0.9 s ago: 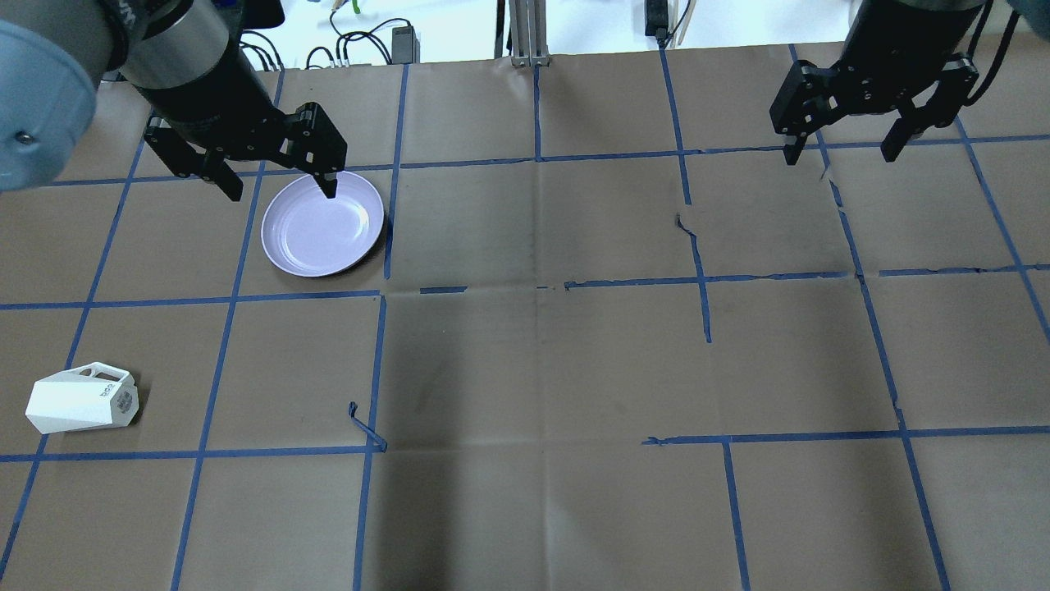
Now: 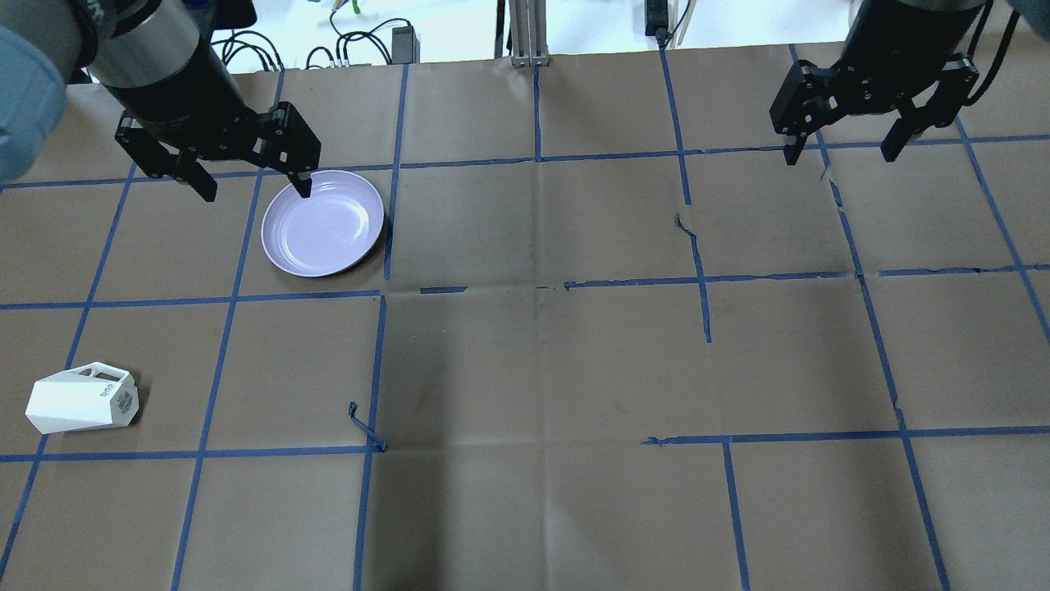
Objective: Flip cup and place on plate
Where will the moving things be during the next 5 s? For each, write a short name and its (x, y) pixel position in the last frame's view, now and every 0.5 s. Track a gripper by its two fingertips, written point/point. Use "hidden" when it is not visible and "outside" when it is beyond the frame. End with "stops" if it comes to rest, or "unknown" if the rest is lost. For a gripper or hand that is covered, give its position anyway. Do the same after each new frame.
white faceted cup: (84, 399) (84, 399) (84, 399) (84, 399) (84, 399) (84, 399) (84, 399) (84, 399) (84, 399) (63, 385) (37, 368)
robot's left gripper: (216, 194)/(303, 190) (68, 211)/(152, 207) outside outside outside outside (31, 405)/(14, 398) (57, 405)/(30, 396) (64, 403)/(37, 394) (63, 399)/(53, 396) (25, 382)/(23, 381)

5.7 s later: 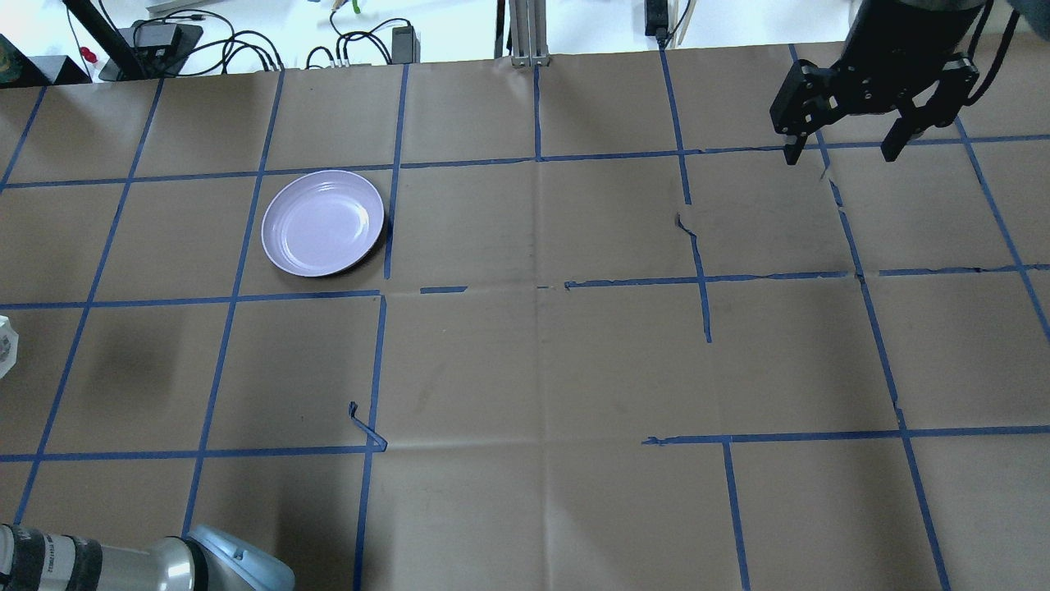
white faceted cup: (2, 345) (32, 257) (90, 201) (228, 141) (279, 154) (300, 193) (312, 215) stops
robot's left gripper: outside outside (122, 152)/(125, 151) (263, 119)/(266, 119) (306, 148)/(309, 149) (321, 187)/(323, 188) (331, 210)/(335, 210) (308, 197)/(339, 203) (244, 176)/(308, 183) (216, 161)/(294, 162) (274, 163)/(356, 162)

